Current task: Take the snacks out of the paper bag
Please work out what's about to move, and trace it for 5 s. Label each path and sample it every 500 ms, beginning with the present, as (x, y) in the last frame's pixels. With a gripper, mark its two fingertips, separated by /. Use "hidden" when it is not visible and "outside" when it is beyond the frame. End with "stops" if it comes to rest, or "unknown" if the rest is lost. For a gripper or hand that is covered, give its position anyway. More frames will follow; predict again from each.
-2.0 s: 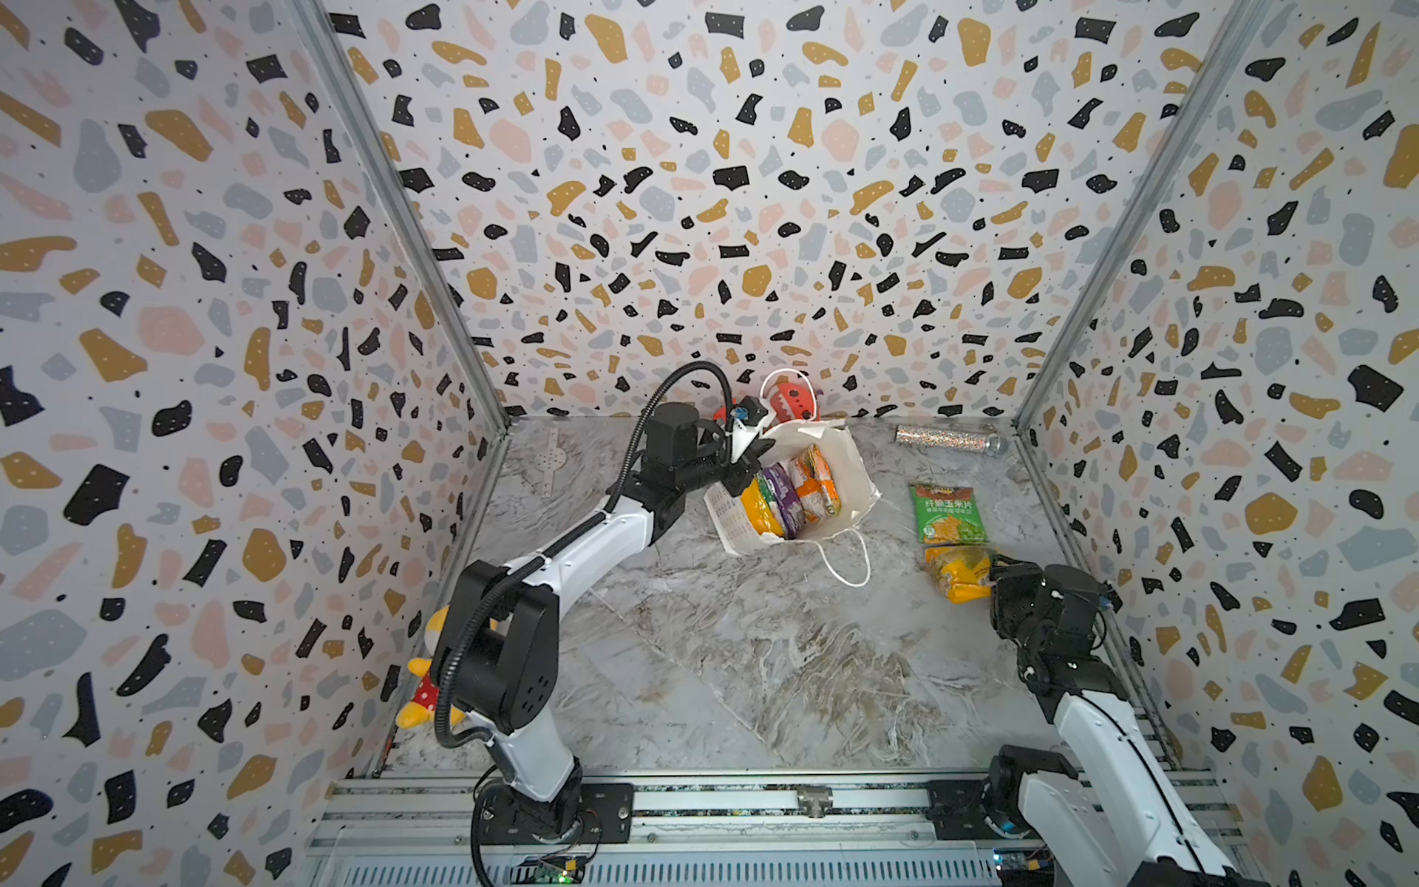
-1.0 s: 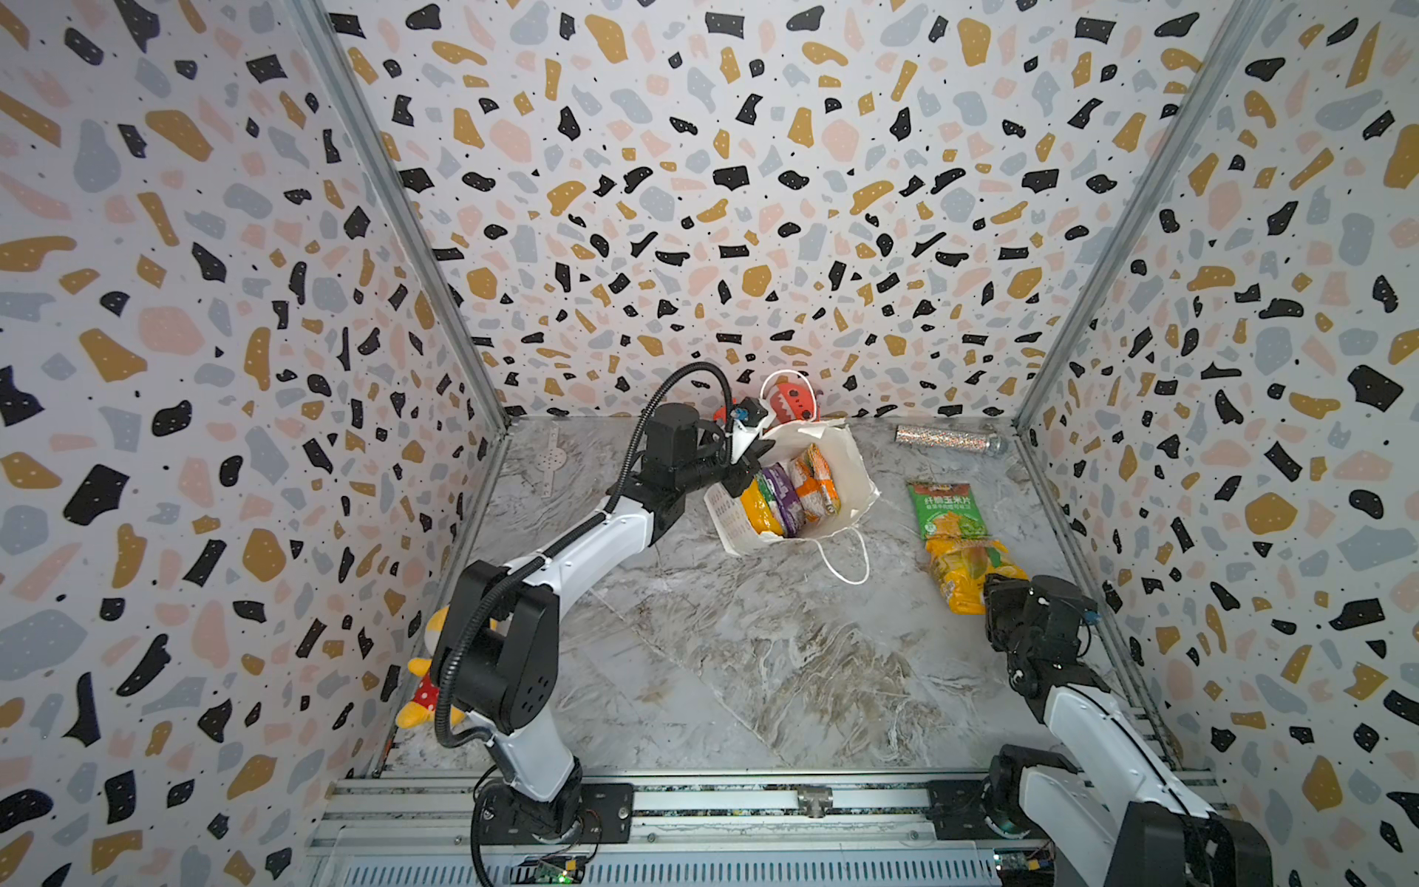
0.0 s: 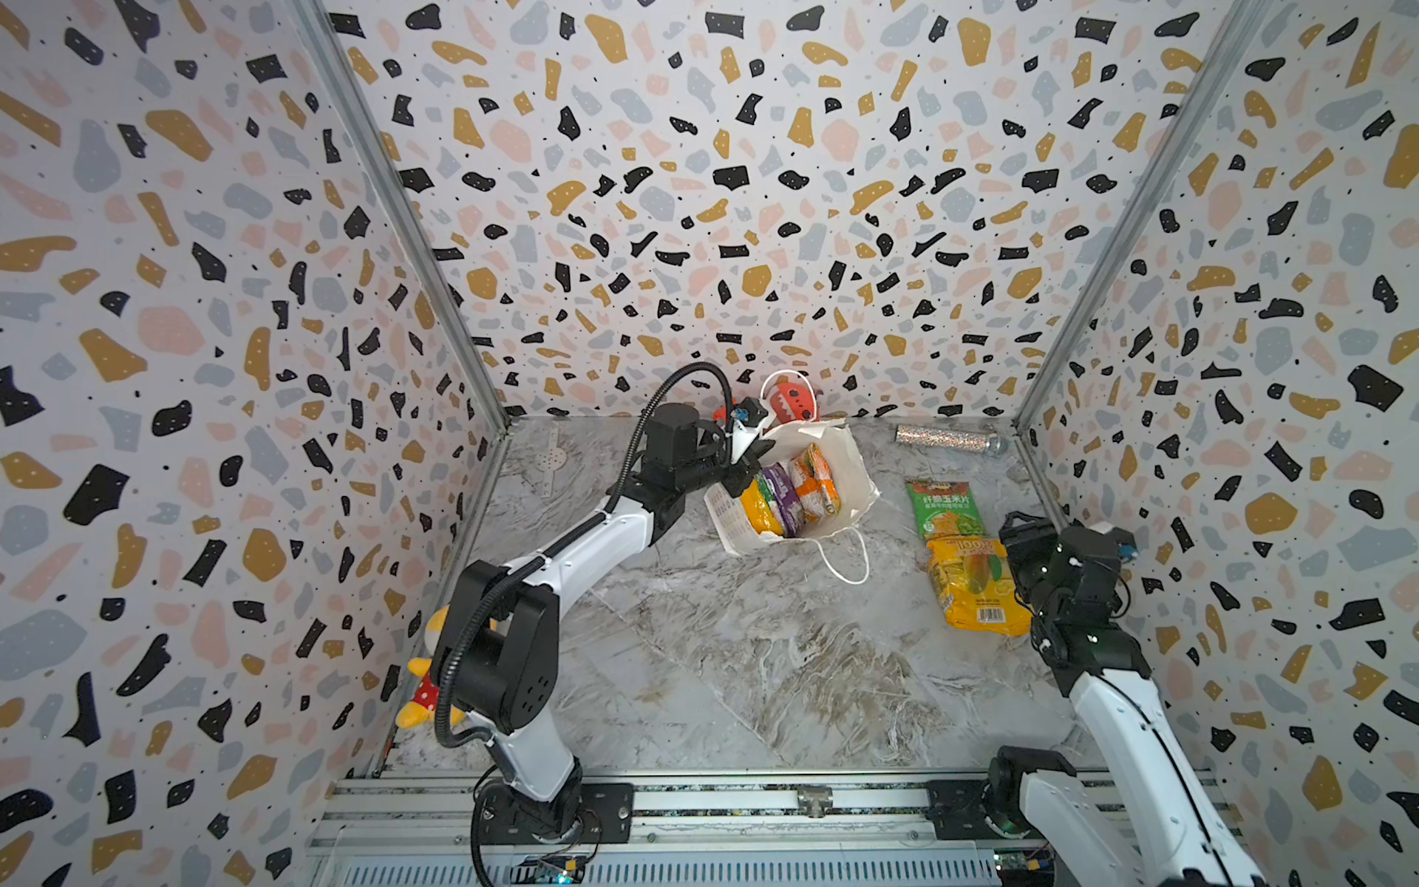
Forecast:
right gripper: (1007, 519)/(1009, 550) (844, 448)/(862, 487) (792, 481)/(804, 515) (776, 497)/(787, 525) (766, 491)/(777, 520) (760, 478)/(771, 509) (758, 477)/(769, 506) (758, 481)/(769, 507) (758, 485)/(769, 507) (766, 492)/(778, 512) (780, 500)/(794, 522)

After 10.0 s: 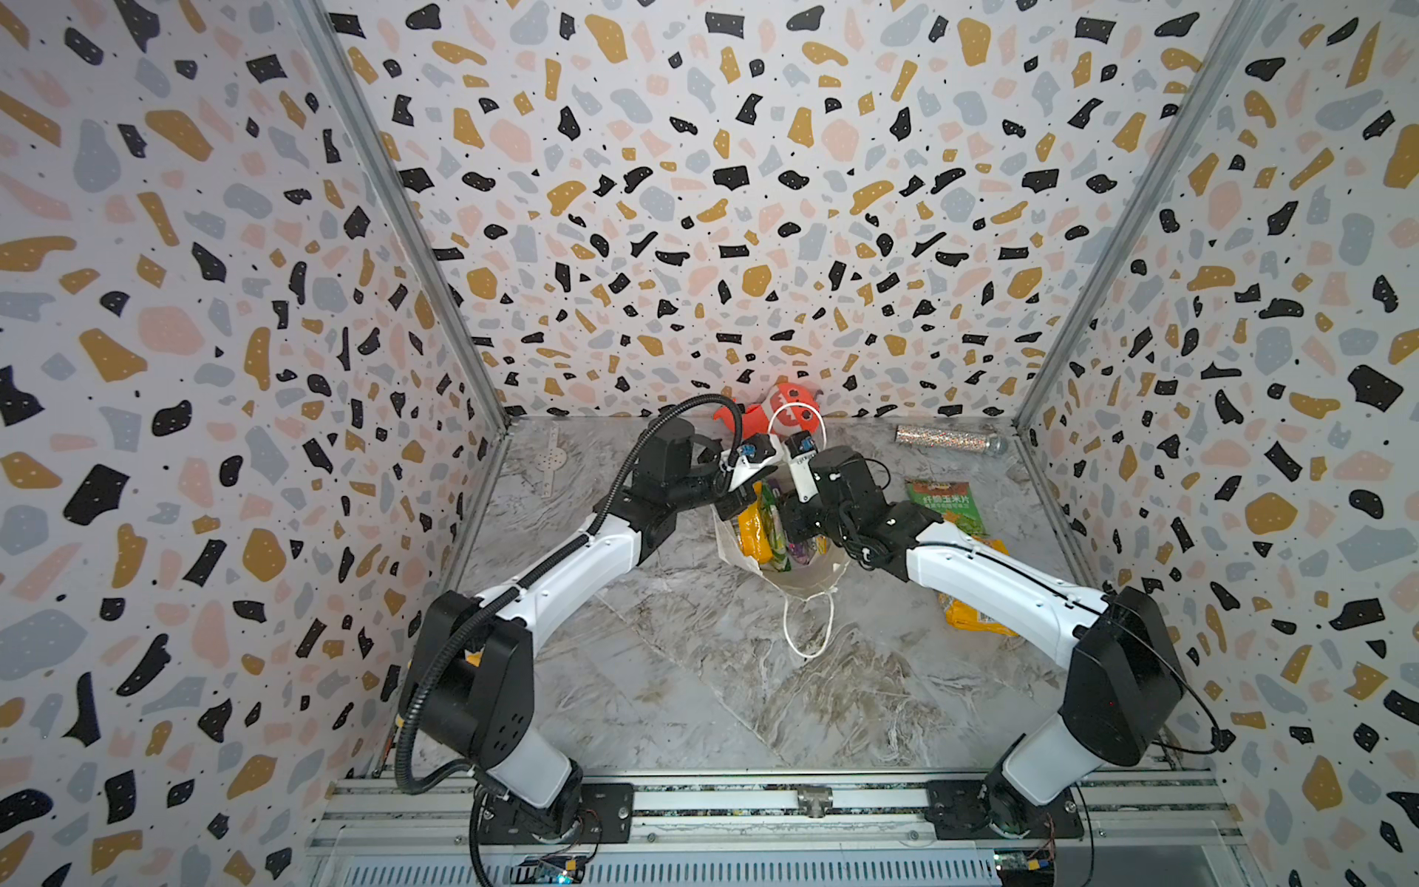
purple snack bag: (798, 530) (794, 528) (789, 527) (789, 526) hidden hidden (789, 512) (794, 503) (809, 479) (861, 441) (921, 422)
right gripper: (774, 499)/(792, 519) (776, 508)/(794, 523) (780, 526)/(796, 533) (779, 520)/(794, 526) (773, 514)/(786, 520) (773, 509)/(781, 514) (784, 508)/(789, 514) (800, 500)/(805, 507) (823, 482)/(825, 491) (877, 445)/(879, 454) (929, 431)/(931, 442)

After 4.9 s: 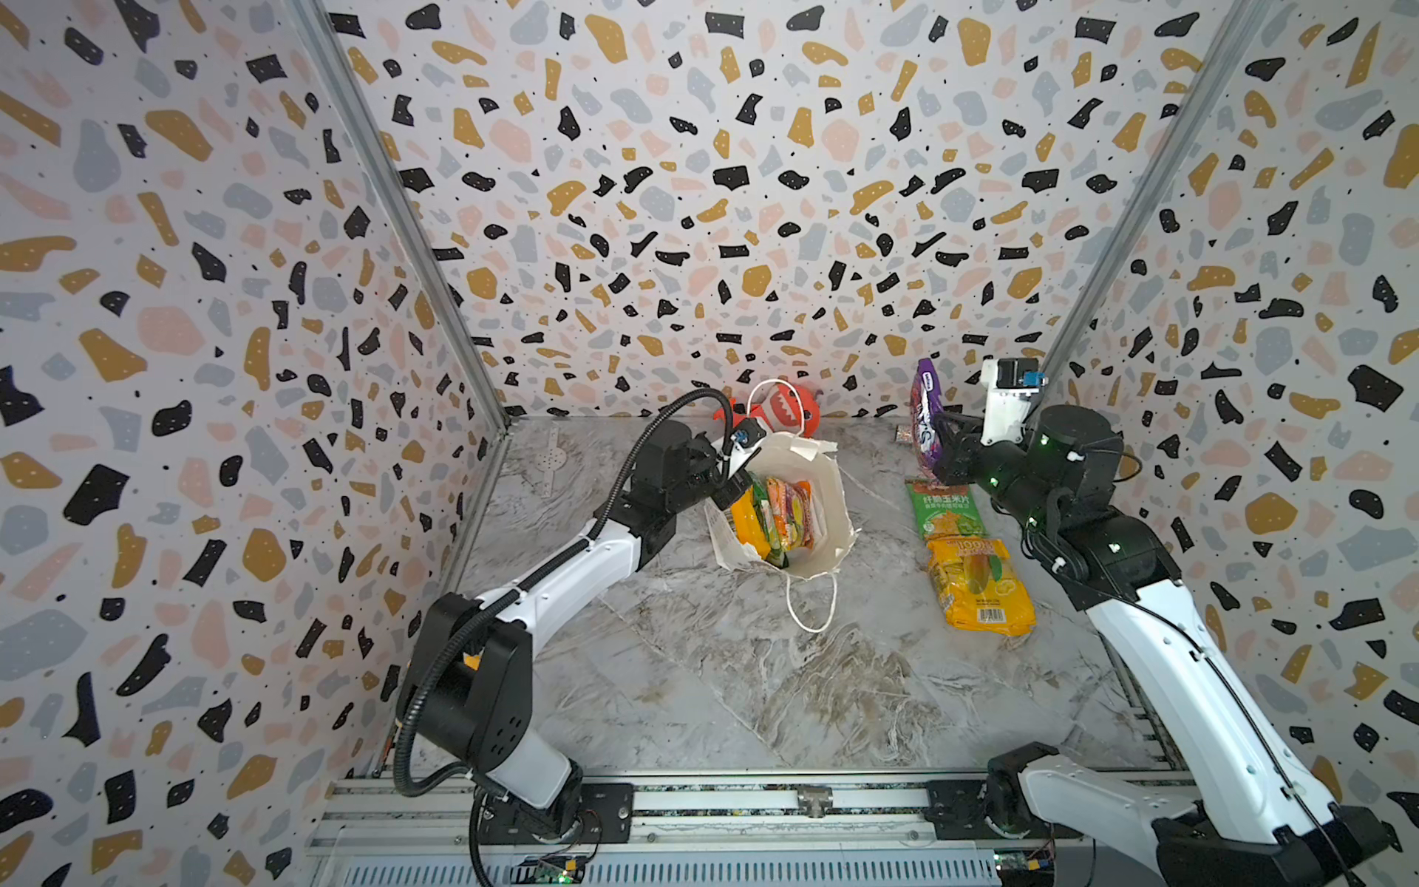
purple snack bag: (927, 415) (896, 450) (886, 472) (878, 489) (872, 498) (871, 506) (878, 510) (885, 512) (885, 512) hidden (885, 512)
right gripper: (936, 424)/(938, 435) (902, 459)/(905, 470) (887, 477)/(889, 487) (874, 491)/(876, 499) (862, 497)/(866, 506) (855, 502)/(860, 511) (851, 501)/(862, 519) (854, 466)/(860, 492) (834, 468)/(847, 508) (774, 523)/(790, 546) (765, 526)/(781, 543)

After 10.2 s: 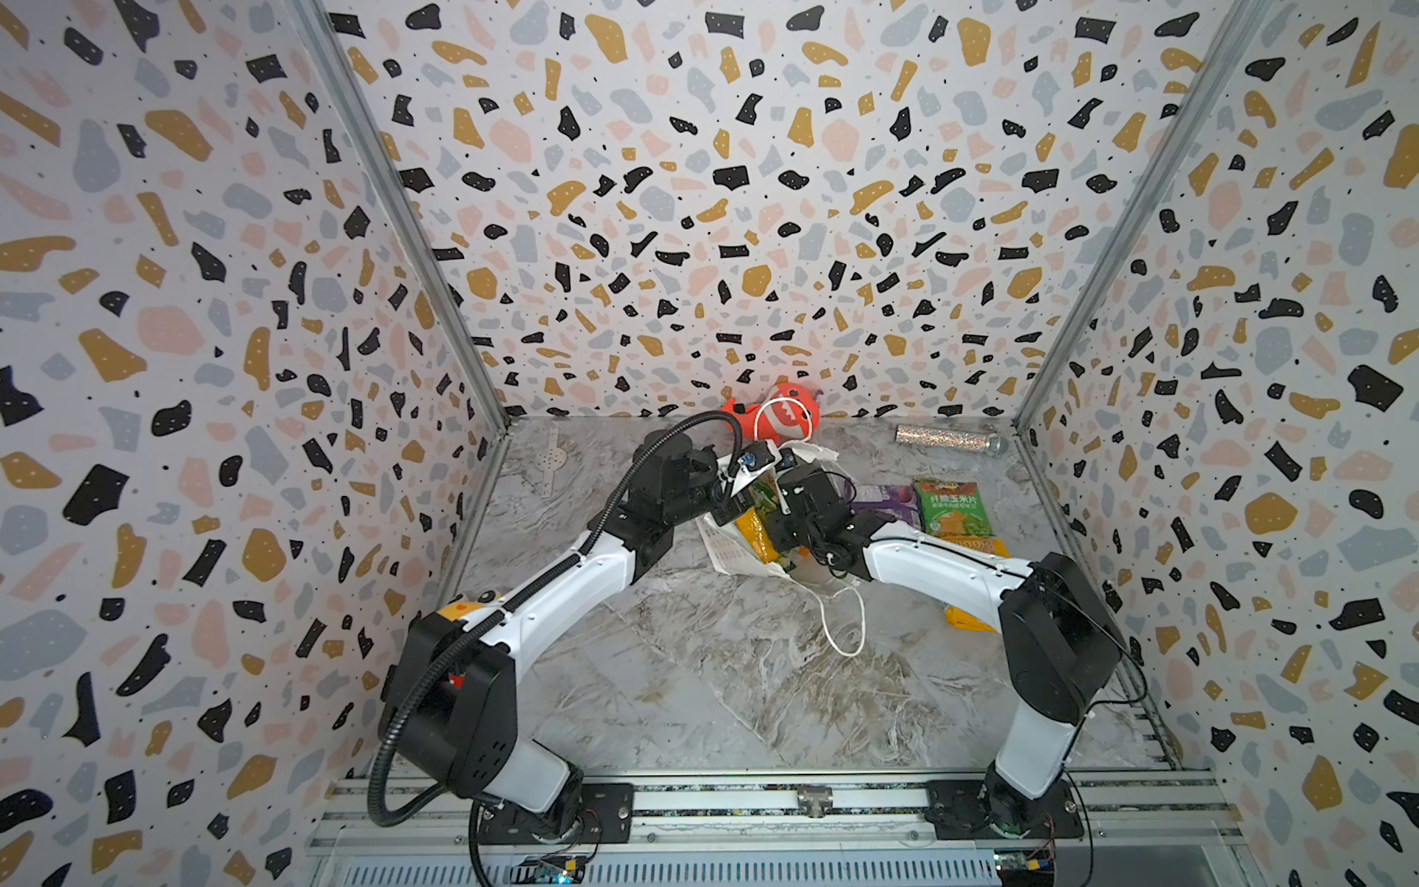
right gripper: (772, 510)/(780, 521) (789, 512)/(796, 523) (785, 510)/(795, 527) (780, 508)/(794, 530) (775, 508)/(789, 527) (776, 508)/(784, 521) (787, 510)/(792, 519) (789, 511)/(800, 526) (775, 516)/(795, 542) stops

